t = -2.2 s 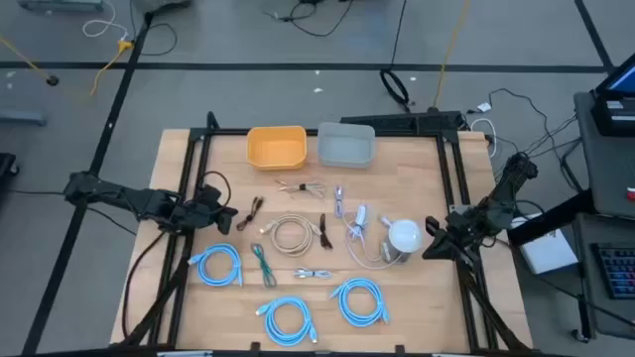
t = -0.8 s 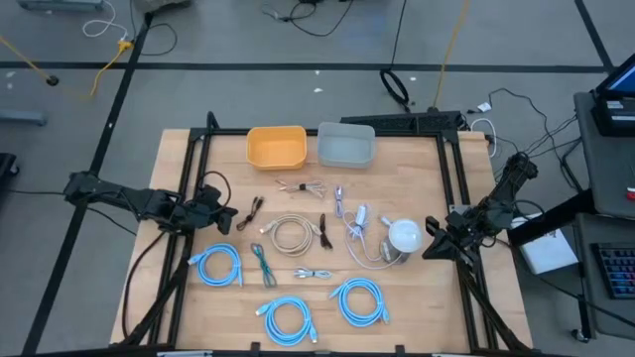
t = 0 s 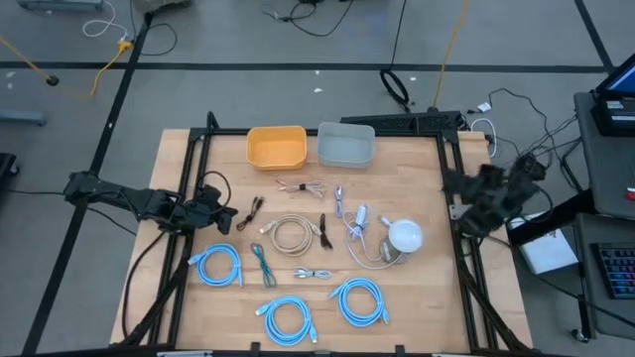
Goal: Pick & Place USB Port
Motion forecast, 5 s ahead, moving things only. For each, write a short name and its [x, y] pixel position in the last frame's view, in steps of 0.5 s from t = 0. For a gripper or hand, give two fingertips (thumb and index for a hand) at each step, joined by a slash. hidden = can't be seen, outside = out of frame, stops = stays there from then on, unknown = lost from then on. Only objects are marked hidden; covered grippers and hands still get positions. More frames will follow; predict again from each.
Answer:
beige coiled cable: [291, 235] [291, 235] [291, 235] [291, 235] [291, 235] [291, 232] [291, 226] [285, 209] [279, 192] [272, 145] [275, 123]
robot's left gripper: [237, 212]/[238, 213] [237, 212]/[238, 213] [239, 156]/[239, 156] [269, 188]/[268, 189] [279, 206]/[282, 221] [289, 213]/[295, 229] [281, 203]/[287, 214] [284, 213]/[285, 216] [268, 196]/[269, 197] [253, 125]/[254, 125] [270, 115]/[271, 115]
robot's right gripper: [450, 168]/[450, 168] [437, 164]/[437, 164] [429, 163]/[429, 163] [425, 160]/[425, 160] [421, 162]/[421, 162] [417, 173]/[417, 173] [412, 186]/[412, 186] [412, 186]/[412, 186] [411, 187]/[411, 187] [398, 198]/[398, 198] [401, 184]/[401, 184]

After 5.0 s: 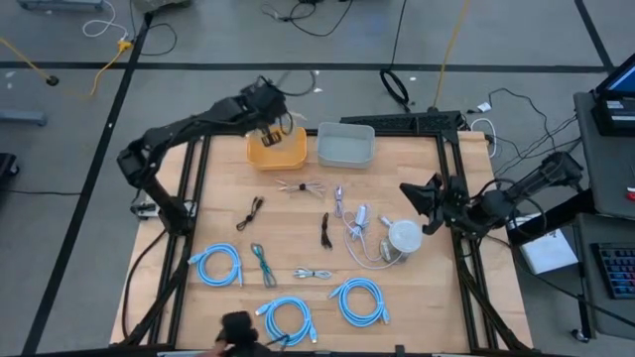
beige coiled cable: [275, 123] [277, 134] [281, 133] [285, 133] [286, 137] stops
hand on the left: [224, 352]/[221, 341] [224, 351]/[229, 334] [226, 347]/[230, 328] [229, 342]/[231, 322] outside outside outside outside outside outside outside
robot's left gripper: [270, 115]/[271, 115] [272, 127]/[272, 128] [276, 121]/[276, 122] [280, 115]/[282, 123] [281, 119]/[284, 130] [298, 138]/[299, 142] [285, 205]/[285, 205] [289, 207]/[289, 207] [282, 200]/[283, 204] [292, 253]/[293, 255] [312, 264]/[312, 278]
robot's right gripper: [401, 184]/[401, 184] [401, 173]/[401, 173] [401, 168]/[401, 168] [395, 172]/[395, 172] [395, 172]/[395, 172] [394, 173]/[394, 173] [386, 183]/[386, 183] [351, 200]/[351, 199] [337, 208]/[340, 198] [341, 234]/[342, 225] [356, 279]/[355, 271]

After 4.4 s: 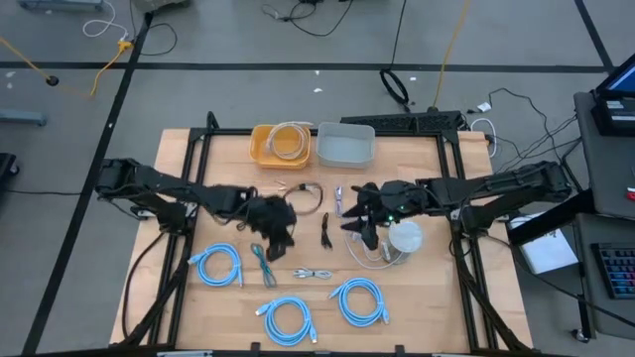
small white USB cable: [314, 274] [314, 274] [314, 274] [314, 274] [314, 274] [314, 274] hidden hidden hidden hidden [340, 151]
robot's left gripper: [293, 246]/[294, 248] [307, 263]/[307, 271] [304, 263]/[303, 281] [308, 264]/[308, 270] [307, 268]/[306, 280] [307, 275]/[307, 277] [320, 233]/[321, 234] [319, 149]/[320, 150] [340, 148]/[340, 149] [340, 146]/[340, 147] [347, 153]/[347, 153]
robot's right gripper: [340, 226]/[341, 217] [353, 273]/[352, 265] [369, 279]/[368, 273] [371, 278]/[370, 272] [371, 278]/[370, 272] [371, 278]/[370, 272] [368, 268]/[367, 262] [362, 245]/[362, 239] [354, 215]/[356, 211] [351, 212]/[353, 208] [351, 211]/[353, 206]

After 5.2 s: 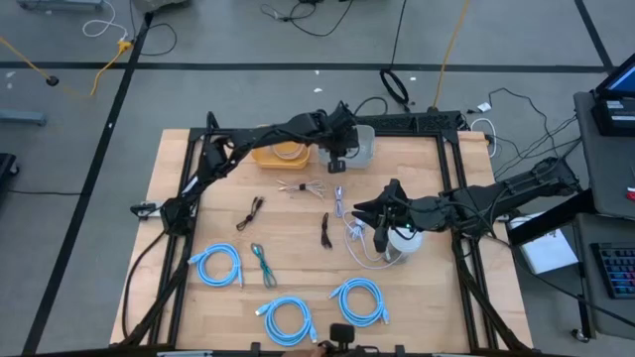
hand on the left: [317, 355]/[323, 347] [325, 346]/[319, 335] outside outside outside outside outside outside outside outside outside
robot's left gripper: [346, 151]/[346, 152] [342, 141]/[343, 148] [338, 128]/[340, 140] [296, 154]/[298, 161] [275, 198]/[278, 204] [284, 211]/[286, 217] [282, 217]/[284, 223] [282, 216]/[284, 222] [282, 212]/[285, 218] [281, 213]/[284, 219] [270, 208]/[274, 214]
robot's right gripper: [351, 211]/[353, 206] [351, 211]/[353, 207] [354, 208]/[356, 204] [347, 211]/[350, 207] [339, 207]/[344, 201] [334, 210]/[339, 204] [331, 207]/[336, 203] [334, 205]/[334, 205] [321, 225]/[322, 224] [315, 182]/[311, 184] [333, 119]/[334, 118]

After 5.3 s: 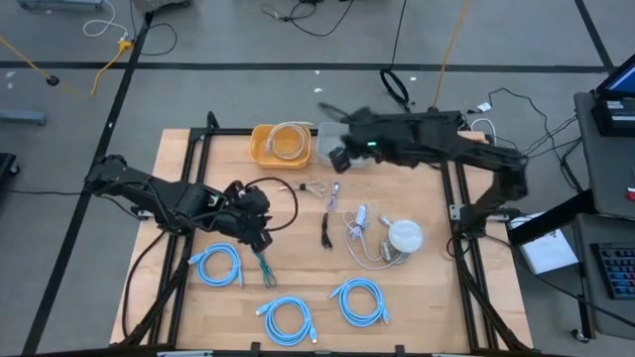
robot's left gripper: [268, 212]/[271, 218] [263, 206]/[266, 212] [260, 215]/[263, 221] [251, 217]/[254, 223] stops
robot's right gripper: [339, 136]/[339, 136] [334, 183]/[334, 183] [322, 197]/[325, 197] [321, 205]/[332, 203] [288, 201]/[297, 199] [327, 192]/[336, 191] [328, 192]/[339, 190] [329, 200]/[338, 200] [335, 202]/[336, 202] [350, 179]/[351, 178] [354, 143]/[354, 142]

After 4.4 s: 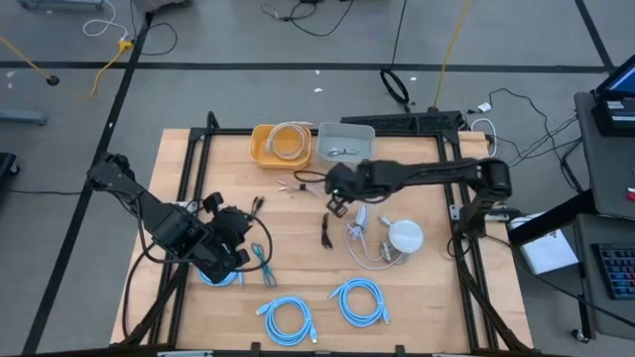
blue coiled cable: [287, 320] [287, 320] [287, 320] [287, 320] [287, 320] [287, 320] [287, 320] [287, 320] [287, 320] [287, 319] [298, 286]
robot's left gripper: [249, 220]/[252, 226] [249, 219]/[252, 225] [247, 221]/[250, 227] [245, 219]/[248, 226] [244, 215]/[247, 221] [256, 210]/[259, 216] [278, 234]/[281, 240] [271, 300]/[273, 306] [286, 290]/[289, 307] [284, 296]/[285, 309] [291, 273]/[292, 275]
robot's right gripper: [342, 188]/[343, 187] [355, 149]/[355, 148] [356, 143]/[356, 142] [350, 137]/[352, 133] [353, 135]/[359, 123] [342, 182]/[353, 170] [365, 262]/[372, 245] [368, 274]/[376, 257] [361, 269]/[370, 254] stops

